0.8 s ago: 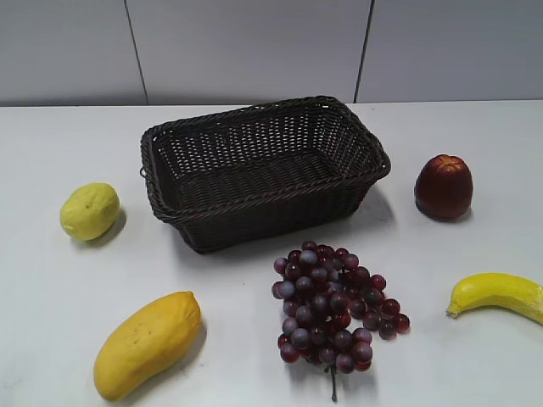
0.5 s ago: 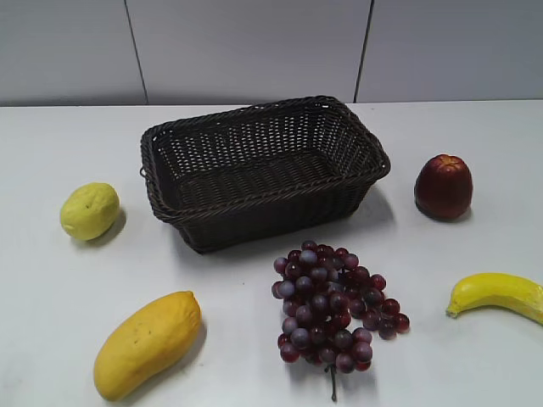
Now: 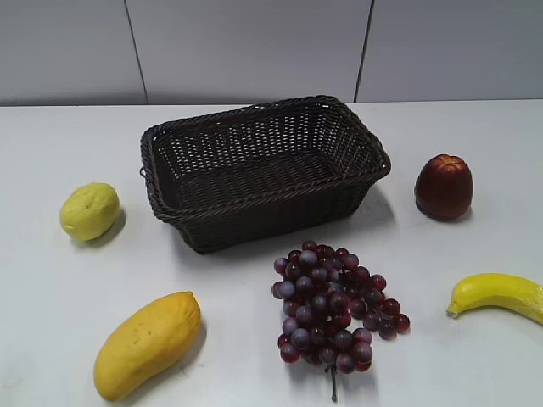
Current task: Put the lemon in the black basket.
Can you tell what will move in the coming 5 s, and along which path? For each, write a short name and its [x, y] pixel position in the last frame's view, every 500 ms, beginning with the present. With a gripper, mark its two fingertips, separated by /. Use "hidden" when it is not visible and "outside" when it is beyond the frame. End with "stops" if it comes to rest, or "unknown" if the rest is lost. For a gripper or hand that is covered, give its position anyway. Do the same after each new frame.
yellow lemon: [89, 210] [89, 210] [89, 210] [89, 210] [85, 212] [78, 197] [120, 115] [193, 112] [258, 190] [229, 166] [227, 165]
black robot gripper: outside outside outside [48, 186]/[58, 179] [55, 205]/[97, 201] [52, 199]/[109, 201] [92, 119]/[153, 122] [164, 99]/[220, 102] [230, 149]/[276, 154] [214, 35]/[265, 34] [99, 113]/[126, 101]

